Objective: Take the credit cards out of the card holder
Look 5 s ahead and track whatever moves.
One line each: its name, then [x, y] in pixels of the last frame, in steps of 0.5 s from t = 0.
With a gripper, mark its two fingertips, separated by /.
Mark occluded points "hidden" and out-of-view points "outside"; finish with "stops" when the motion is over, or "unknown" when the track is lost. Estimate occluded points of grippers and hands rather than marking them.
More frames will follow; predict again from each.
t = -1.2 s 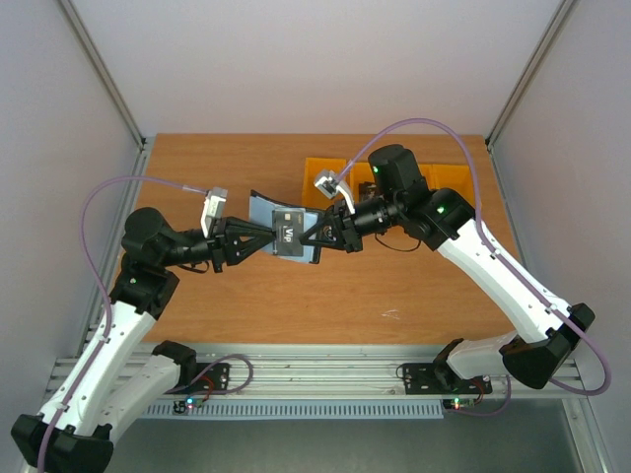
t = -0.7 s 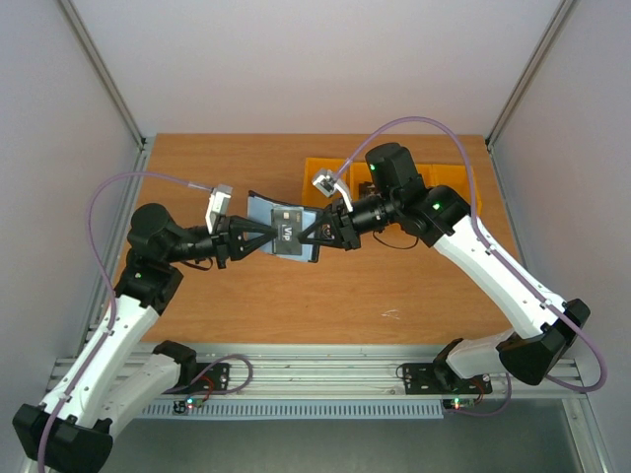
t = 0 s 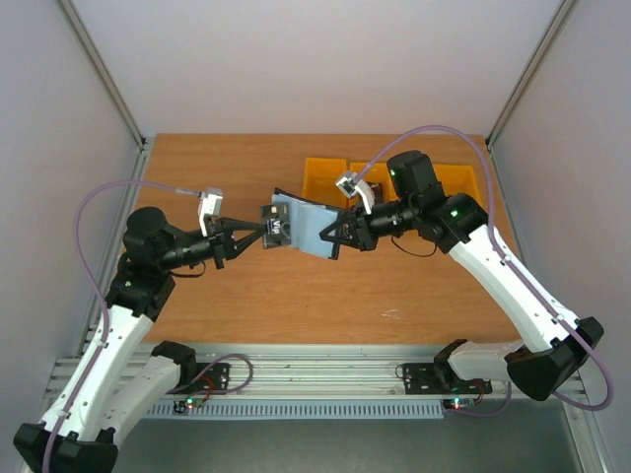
black card holder with blue sleeves: [307, 225] [298, 254] [280, 280] stops
black VIP card: [276, 226] [248, 208] [246, 209] [260, 214] [274, 218] [309, 206] [370, 190] [372, 194] stops
robot's left gripper: [265, 227]/[265, 227] [237, 211]/[237, 211] [238, 213]/[238, 213] [255, 217]/[255, 217] [264, 221]/[264, 221] [221, 219]/[250, 217] [199, 261]/[233, 253] stops
robot's right gripper: [321, 234]/[321, 232] [285, 261]/[286, 260] [298, 280]/[308, 277] [311, 232]/[318, 217] [280, 220]/[280, 217] [325, 184]/[325, 184] [370, 185]/[370, 185] [369, 190]/[369, 190] [367, 191]/[367, 191] [370, 191]/[373, 189] [380, 176]/[385, 174]

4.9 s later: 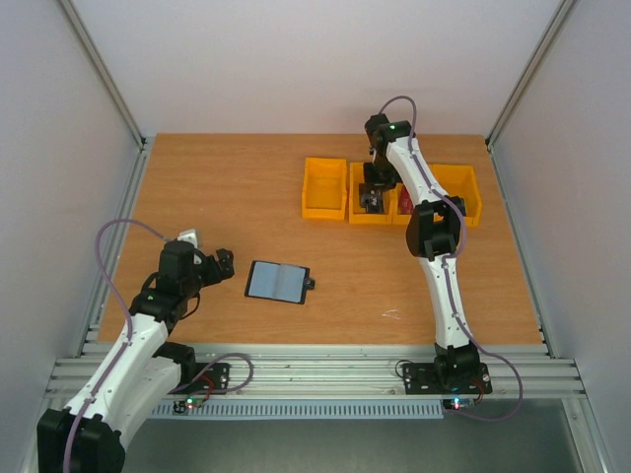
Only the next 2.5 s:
robot's left gripper: [198, 262]/[231, 254] [195, 258]/[228, 250] [189, 241]/[226, 242] [179, 248]/[216, 248] [167, 236]/[204, 231] [187, 218]/[221, 218]
robot's right gripper: [375, 187]/[381, 185] [398, 154]/[418, 145] [418, 215]/[456, 201] [412, 236]/[447, 227] [412, 216]/[446, 206] [412, 218]/[445, 208]

